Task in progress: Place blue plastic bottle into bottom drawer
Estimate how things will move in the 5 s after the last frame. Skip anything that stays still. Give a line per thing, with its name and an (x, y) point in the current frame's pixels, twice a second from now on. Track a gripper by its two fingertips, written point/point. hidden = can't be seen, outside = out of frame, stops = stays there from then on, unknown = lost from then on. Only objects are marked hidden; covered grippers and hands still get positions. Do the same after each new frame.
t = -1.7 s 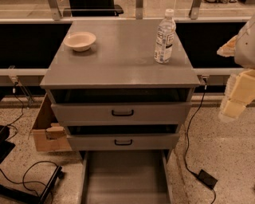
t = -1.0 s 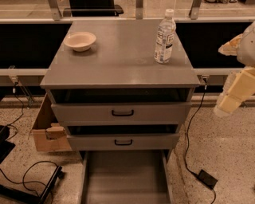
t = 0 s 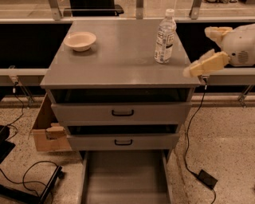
clear plastic water bottle: (165, 39) (165, 39) (165, 39) (165, 39) (165, 39) (165, 39) (165, 39) (166, 38) (167, 36) (176, 27) (181, 22)
robot gripper with yellow fingers: (185, 73)/(206, 31) (177, 68)/(199, 29) (173, 64)/(198, 28) (173, 50)/(202, 20) (170, 39)/(201, 14) (161, 46)/(190, 23) (156, 46)/(177, 29) (154, 43)/(167, 33) (157, 42)/(165, 32) (165, 36)/(173, 23) (167, 35)/(177, 17)

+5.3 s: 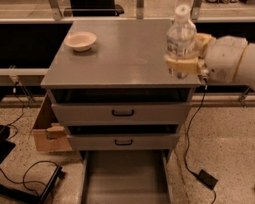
clear plastic water bottle: (181, 45) (190, 90) (188, 116) (177, 120) (163, 134) (155, 142) (149, 151) (144, 154) (131, 164) (119, 170) (111, 173)
robot gripper with yellow fingers: (166, 60)/(178, 38) (176, 101)/(188, 83) (176, 125)/(188, 109) (166, 129)/(178, 112) (153, 141)/(163, 126) (147, 149)/(156, 135) (141, 156)/(150, 143) (136, 159)/(145, 147) (124, 170)/(131, 157) (113, 175)/(119, 162) (105, 178)/(111, 166)

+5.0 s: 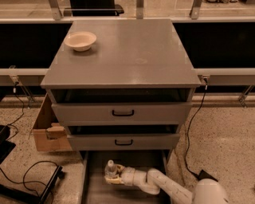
clear plastic water bottle: (111, 173) (106, 175) (104, 175) (104, 175) (103, 175) (103, 177) stops
robot gripper with yellow fingers: (105, 178)/(111, 166) (100, 180)/(105, 168) (99, 180)/(104, 168) (98, 181)/(103, 168) (97, 182)/(102, 168) (101, 187)/(107, 163) (105, 191)/(112, 159) (112, 194)/(116, 163) (117, 195)/(120, 167) (120, 196)/(123, 169) (120, 195)/(123, 167)

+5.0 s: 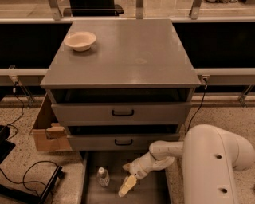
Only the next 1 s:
robot gripper with yellow fingers: (120, 195)/(123, 167) (130, 197)/(133, 167) (143, 201)/(148, 169)

